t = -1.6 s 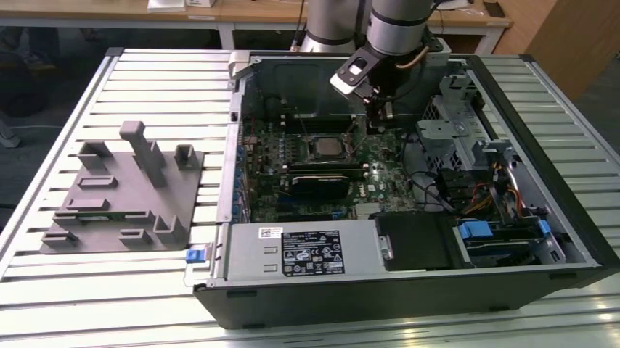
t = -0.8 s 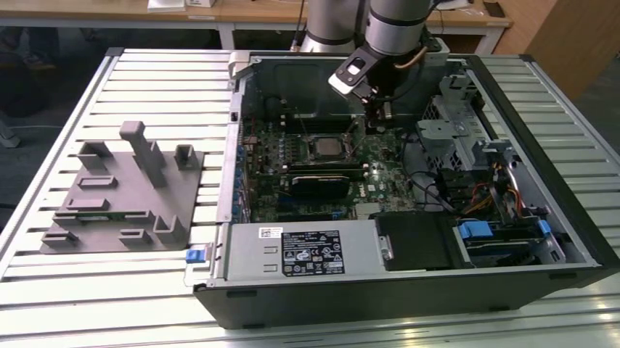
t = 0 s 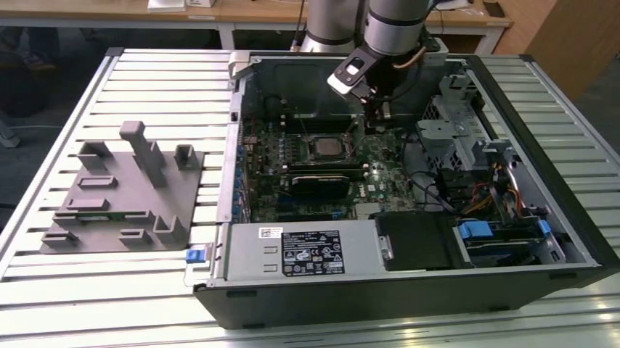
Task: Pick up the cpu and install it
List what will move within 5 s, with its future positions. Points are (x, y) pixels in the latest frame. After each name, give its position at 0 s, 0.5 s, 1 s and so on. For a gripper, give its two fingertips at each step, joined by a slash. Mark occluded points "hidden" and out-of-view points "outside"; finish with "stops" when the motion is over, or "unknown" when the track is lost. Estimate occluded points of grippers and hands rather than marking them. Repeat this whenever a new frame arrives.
metal CPU socket retention plate: (357, 138) (356, 137) (354, 136) (352, 136) (348, 137) (344, 139) (339, 141) (335, 144) (332, 145) stops
gripper: (368, 136)/(368, 136) (366, 136)/(366, 136) (363, 136)/(363, 136) (360, 136)/(360, 136) (357, 136)/(357, 136) (355, 136)/(355, 136) (352, 136)/(352, 136) (348, 136)/(348, 136) (341, 137)/(341, 137) stops

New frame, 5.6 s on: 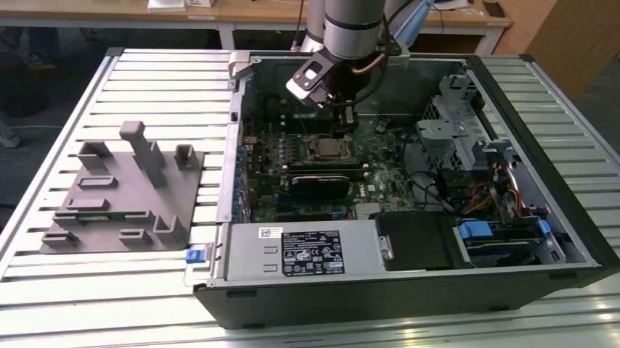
gripper: (337, 140)/(337, 140) (334, 141)/(334, 141) (330, 143)/(330, 143) (324, 145)/(324, 144) (321, 147)/(321, 147) (320, 149)/(320, 149) stops

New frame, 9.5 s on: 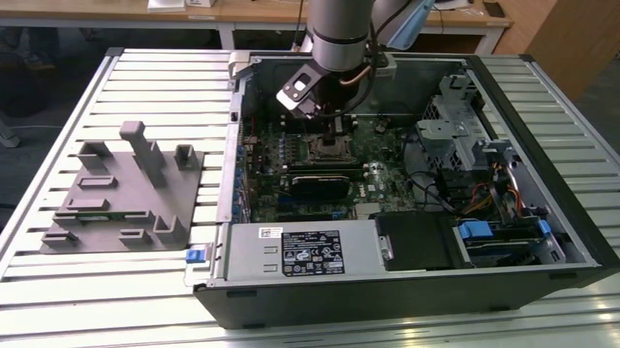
gripper: (328, 147)/(328, 147) (329, 146)/(329, 145) (329, 144)/(329, 144) (329, 143)/(329, 143) (329, 141)/(329, 141) (330, 138)/(330, 138) (330, 134)/(330, 134) stops

